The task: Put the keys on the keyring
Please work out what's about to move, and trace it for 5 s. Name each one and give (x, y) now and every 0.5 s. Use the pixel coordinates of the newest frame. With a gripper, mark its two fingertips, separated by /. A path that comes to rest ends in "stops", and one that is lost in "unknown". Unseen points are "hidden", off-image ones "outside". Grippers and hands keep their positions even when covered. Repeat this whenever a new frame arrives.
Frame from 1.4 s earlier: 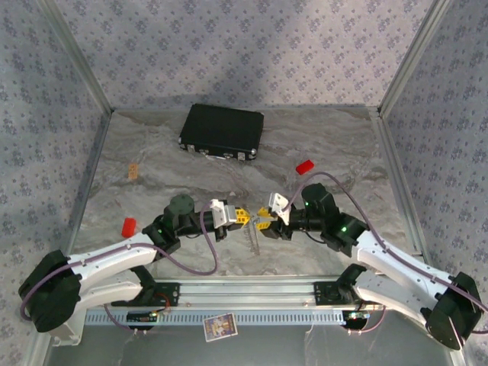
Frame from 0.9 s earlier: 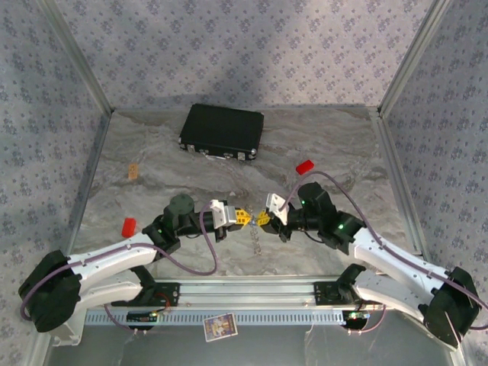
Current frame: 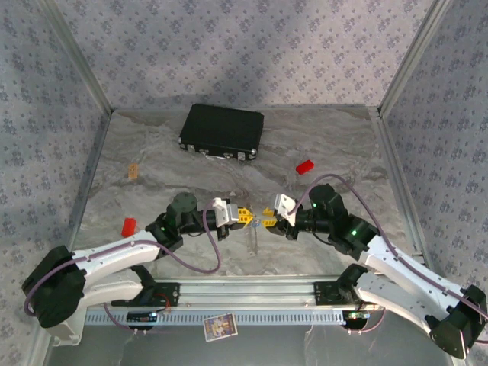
robot's left gripper: (252, 216)/(252, 216) (253, 219)/(253, 219) (254, 219)/(254, 219) (253, 215)/(254, 219) (253, 218)/(253, 219) (253, 221)/(253, 221) (253, 221)/(253, 221) stops
robot's right gripper: (262, 222)/(263, 215) (258, 221)/(259, 215) (255, 221)/(256, 219) (256, 221)/(256, 221) (255, 224)/(256, 217) (255, 224)/(256, 217) (255, 223)/(256, 220) (255, 222)/(255, 222) (254, 224)/(254, 223) (252, 226)/(252, 222) (258, 232)/(260, 219)

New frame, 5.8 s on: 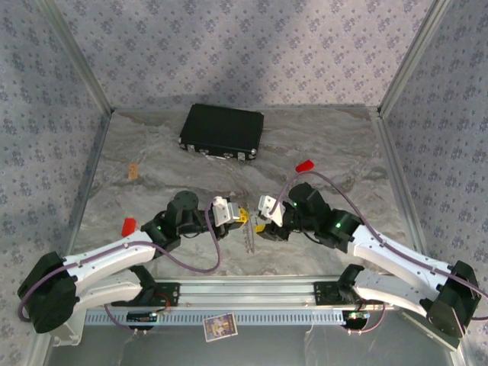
robot's right gripper: (255, 228)/(258, 216) (256, 219)/(256, 219) (251, 225)/(251, 225) (252, 229)/(253, 223) (258, 226)/(260, 216) (253, 224)/(254, 218) (253, 223)/(253, 222) (251, 221)/(251, 221) (256, 225)/(259, 213) (255, 224)/(257, 216) (255, 221)/(255, 221)

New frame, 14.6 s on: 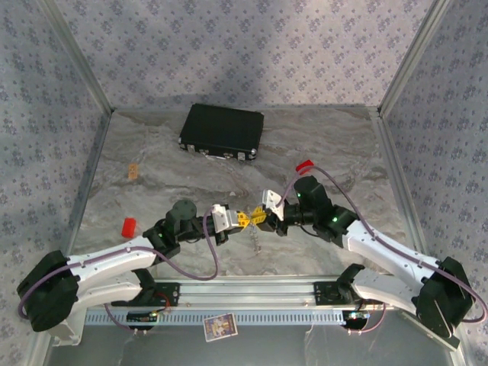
robot's left gripper: (249, 220)/(249, 220) (248, 217)/(248, 220) (248, 221)/(248, 222) (248, 223)/(248, 223) (249, 223)/(249, 223) (249, 224)/(249, 224) (250, 223)/(250, 223) (250, 223)/(250, 223) (249, 225)/(249, 225) (249, 220)/(250, 226) (218, 199)/(229, 218)
robot's right gripper: (252, 221)/(252, 217) (251, 220)/(251, 220) (252, 223)/(252, 219) (254, 224)/(254, 218) (255, 222)/(255, 222) (256, 225)/(258, 215) (255, 235)/(257, 224) (252, 225)/(253, 224) (257, 224)/(257, 224) (256, 224)/(256, 224) (252, 219)/(252, 219)

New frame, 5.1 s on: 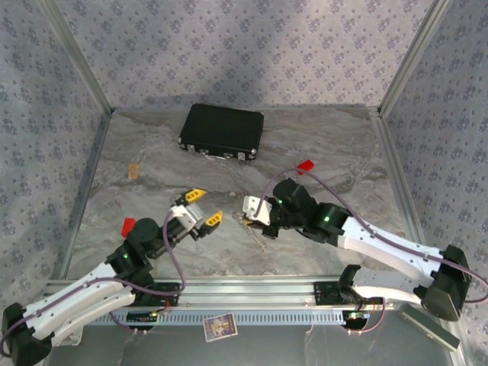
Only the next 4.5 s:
metal keyring disc: (250, 232) (192, 236) (202, 223) (220, 223) (228, 233) (231, 237) stops
key with blue tag: (247, 224) hidden hidden hidden hidden hidden (262, 257) stops
robot's left gripper: (207, 193)/(221, 211) (154, 179)/(177, 185) (151, 181)/(174, 184) (163, 181)/(185, 183) (168, 179)/(190, 181) (169, 179)/(190, 181) (168, 179)/(190, 181) (180, 180)/(202, 184) (190, 182)/(211, 188) (178, 178)/(200, 182)
robot's right gripper: (245, 219)/(245, 219) (200, 219)/(200, 219) (226, 211)/(226, 211) (247, 217)/(247, 217) (256, 231)/(256, 231) (265, 246)/(265, 245) (263, 259)/(263, 250) (264, 219)/(270, 216) (264, 244)/(270, 242) (253, 241)/(255, 234)

